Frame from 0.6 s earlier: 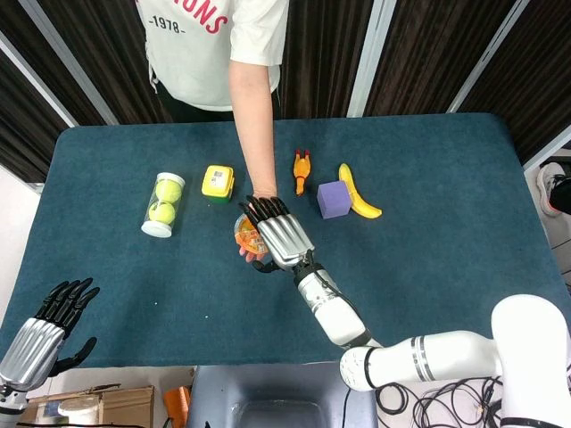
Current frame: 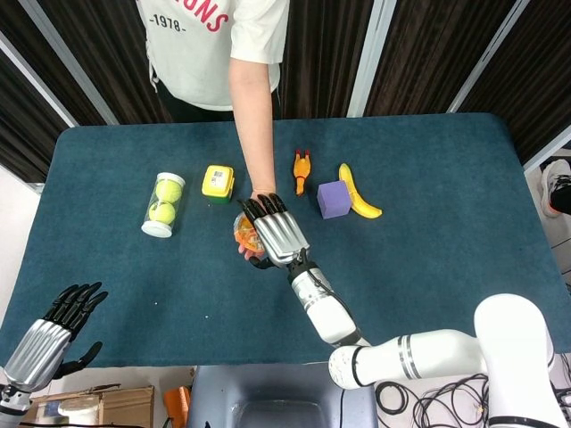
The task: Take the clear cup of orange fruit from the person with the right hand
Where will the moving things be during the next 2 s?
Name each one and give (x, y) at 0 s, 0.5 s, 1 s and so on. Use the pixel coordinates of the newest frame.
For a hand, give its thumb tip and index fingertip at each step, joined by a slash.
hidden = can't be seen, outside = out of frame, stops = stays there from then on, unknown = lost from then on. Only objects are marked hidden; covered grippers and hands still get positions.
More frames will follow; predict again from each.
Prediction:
clear cup of orange fruit: (251, 232) (251, 236) (280, 239) (363, 268) (361, 287)
left robot hand: (100, 343)/(107, 293) (96, 343)/(103, 292) (91, 344)/(95, 294) stops
right robot hand: (251, 259)/(239, 202) (244, 257)/(238, 215) (272, 259)/(265, 214) (352, 285)/(348, 248) (361, 312)/(350, 261)
human hand: (282, 230)/(256, 259) (280, 234)/(256, 261) (288, 230)/(260, 258) (307, 222)/(279, 248) (312, 213)/(290, 241)

